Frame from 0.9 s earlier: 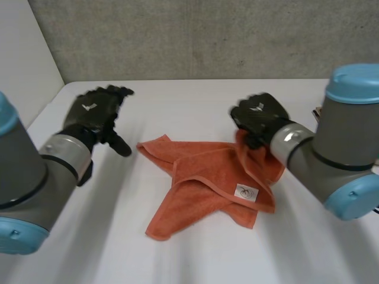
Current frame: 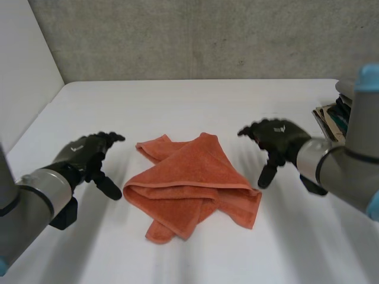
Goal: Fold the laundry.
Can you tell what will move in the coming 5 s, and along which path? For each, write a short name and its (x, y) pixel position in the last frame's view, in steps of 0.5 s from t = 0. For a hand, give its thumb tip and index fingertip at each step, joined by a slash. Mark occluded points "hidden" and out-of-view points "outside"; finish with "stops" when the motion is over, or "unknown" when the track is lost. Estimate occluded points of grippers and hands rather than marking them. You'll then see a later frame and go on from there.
orange towel: (192, 186) (193, 186) (191, 159) (176, 54) (174, 88) (177, 146) (176, 152) (176, 152) (176, 152) (176, 152) (171, 150)
left robot hand: (118, 196)/(124, 139) (131, 193)/(138, 166) (130, 170)/(134, 158) outside (117, 179)/(124, 167) (104, 186)/(113, 155) (94, 185)/(103, 148) (94, 177)/(100, 150) (93, 168)/(97, 152) (90, 165)/(94, 152) (63, 162)/(68, 151)
right robot hand: (262, 186)/(239, 134) (238, 184)/(231, 163) (240, 152)/(235, 135) outside (252, 160)/(243, 148) (255, 169)/(244, 156) (256, 176)/(245, 163) (256, 178)/(246, 164) (256, 179)/(246, 166) (256, 179)/(245, 166) (269, 173)/(258, 160)

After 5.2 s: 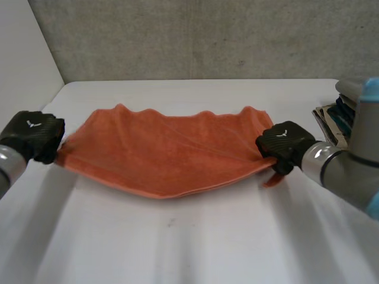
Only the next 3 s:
orange towel: (169, 150) (176, 163) (185, 162) (187, 162) (183, 150) (177, 136) (172, 121)
left robot hand: (50, 161)/(56, 151) (75, 170)/(89, 131) (79, 208)/(95, 170) (70, 206)/(79, 188) (65, 183)/(72, 170) (63, 159)/(67, 147) (60, 134)/(63, 123)
right robot hand: (275, 169)/(265, 157) (279, 171)/(264, 156) (279, 167)/(268, 153) (279, 167)/(269, 153) (274, 157)/(265, 144) (268, 145)/(259, 133) (262, 133)/(253, 121)

